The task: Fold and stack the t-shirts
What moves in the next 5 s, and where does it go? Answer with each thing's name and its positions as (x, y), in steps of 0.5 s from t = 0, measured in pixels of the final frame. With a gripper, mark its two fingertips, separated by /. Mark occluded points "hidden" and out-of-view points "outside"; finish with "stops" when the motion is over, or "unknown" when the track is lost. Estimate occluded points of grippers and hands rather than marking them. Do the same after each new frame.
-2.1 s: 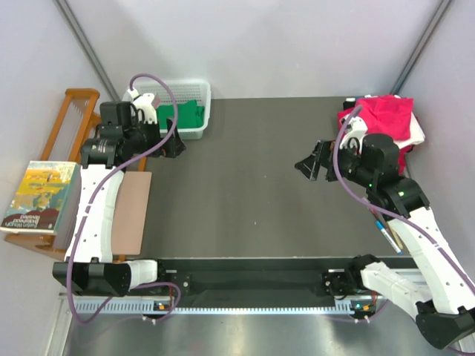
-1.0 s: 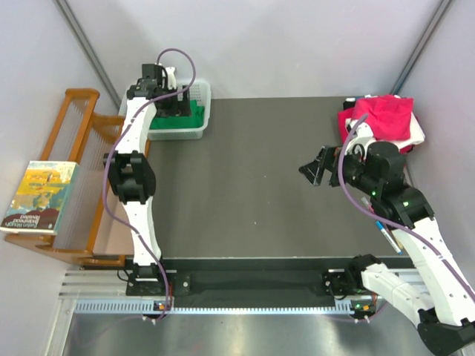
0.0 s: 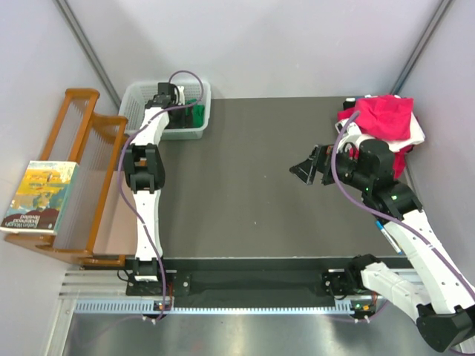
green t-shirt: (179, 116) (182, 117) (183, 102) (214, 111) (278, 159) (309, 166) (294, 180) (231, 208) stops
robot's left gripper: (176, 129)/(192, 129) (184, 128)/(185, 128) (176, 76)/(176, 76) (201, 74)/(201, 74) (275, 129)/(275, 129) (329, 161)/(329, 161) (280, 157)/(280, 157) (231, 181)/(243, 190) (254, 186)/(270, 195) (254, 178)/(272, 188) (248, 186)/(262, 199)
robot's right gripper: (291, 167)/(311, 164) (291, 169)/(310, 166) (288, 172)/(305, 168) (290, 173)/(307, 169) (319, 159)/(339, 157) (325, 159)/(345, 156) (318, 159)/(338, 158) (310, 158)/(331, 159) (305, 169)/(324, 172) stops

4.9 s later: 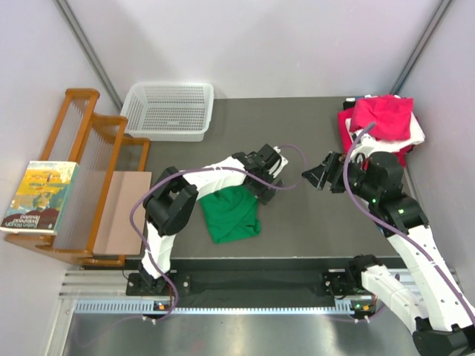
green t-shirt: (231, 208) (231, 208) (230, 205) (222, 208) (221, 209) (220, 210) (220, 210) (220, 210) (239, 196) (270, 181) (275, 184)
robot's left gripper: (248, 186)/(265, 201) (252, 189)/(252, 189) (227, 155)/(227, 155) (207, 180)/(207, 180) (203, 186)/(203, 186) (197, 188)/(197, 188) (198, 189)/(198, 189) (199, 189)/(199, 189) (199, 185)/(199, 185) (227, 167)/(229, 167) (232, 183)/(244, 186)
robot's right gripper: (304, 172)/(321, 173) (305, 172)/(322, 173) (298, 185)/(316, 187) (284, 192)/(297, 195) (253, 193)/(263, 194) (241, 191)/(251, 192) (236, 184)/(244, 184) (240, 186)/(240, 186) (261, 172)/(261, 172) (299, 154)/(299, 154) (309, 158)/(309, 158)

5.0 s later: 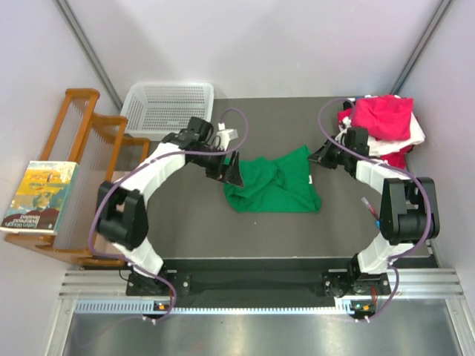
green t-shirt: (275, 185) (274, 184) (273, 185) (273, 185) (270, 185) (256, 186) (254, 187) (272, 177) stops
robot's left gripper: (230, 182)/(243, 185) (229, 177)/(247, 186) (247, 155)/(265, 172) (255, 170)/(266, 182) (248, 170)/(248, 170) (187, 178)/(190, 180) (193, 192)/(212, 201) (206, 171)/(213, 173) (204, 175)/(210, 178) (205, 178)/(211, 180) (205, 178)/(213, 181)
robot's right gripper: (309, 158)/(309, 158) (305, 158)/(305, 158) (300, 160)/(300, 160) (299, 160)/(299, 160) (299, 160)/(299, 160) (303, 157)/(303, 157) (304, 157)/(304, 157) (323, 140)/(324, 141) (304, 157)/(313, 161) (296, 170)/(304, 173) (299, 159)/(307, 162)

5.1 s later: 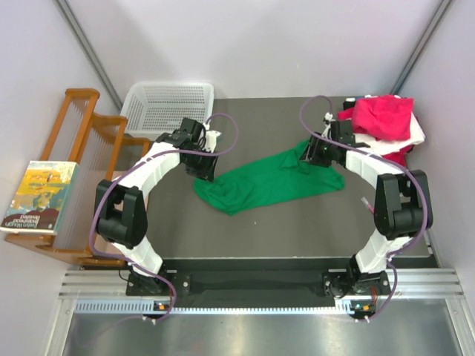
green t-shirt: (272, 179) (272, 179) (272, 179) (272, 179) (272, 178) (270, 167) (265, 157) (268, 179) (280, 187) (285, 192) (285, 192)
robot's left gripper: (205, 179)/(213, 181) (205, 178)/(213, 181) (204, 177)/(212, 180) (199, 175)/(215, 181) (212, 186)/(212, 186) (201, 130)/(201, 130) (191, 135)/(195, 136) (187, 152)/(201, 158) (189, 150)/(203, 155) (192, 157)/(204, 161) (206, 189)/(216, 193)
robot's right gripper: (301, 160)/(309, 162) (303, 163)/(310, 165) (304, 165)/(307, 166) (303, 164)/(303, 164) (303, 163)/(303, 163) (306, 147)/(306, 147) (332, 102)/(332, 102) (329, 147)/(329, 147) (326, 209)/(342, 217) (306, 165)/(316, 169) (281, 151)/(292, 155)

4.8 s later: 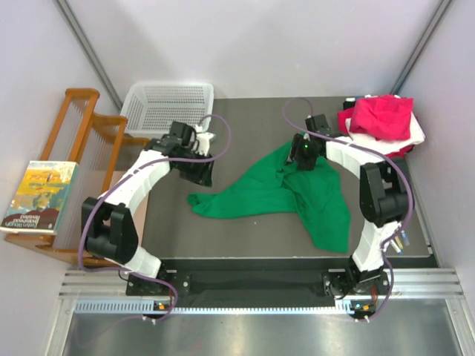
green t-shirt: (285, 192) (285, 192) (285, 192) (284, 191) (273, 189) (265, 192) stops
robot's left gripper: (200, 181)/(211, 185) (206, 192)/(218, 196) (222, 203)/(226, 205) (217, 188)/(217, 188) (183, 188)/(192, 194) (183, 186)/(200, 197) (183, 206)/(197, 213) (177, 197)/(193, 201) (184, 192)/(194, 193) (175, 189)/(190, 190) (179, 198)/(190, 198)
robot's right gripper: (286, 164)/(296, 168) (280, 152)/(291, 155) (287, 158)/(288, 159) (293, 159)/(293, 159) (307, 151)/(309, 152) (300, 146)/(309, 150) (303, 144)/(303, 144) stops

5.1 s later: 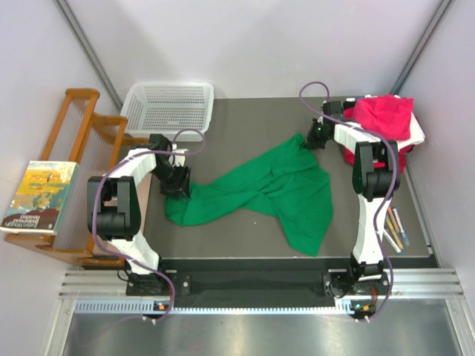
robot's left gripper: (179, 198)/(190, 199) (181, 198)/(188, 198) (182, 198)/(185, 198) (186, 196)/(186, 196) (185, 173)/(185, 173) (182, 199)/(187, 199) (184, 198)/(187, 198) (184, 197)/(187, 196) (187, 196)/(187, 196) (188, 176)/(188, 176) (188, 177)/(188, 177)

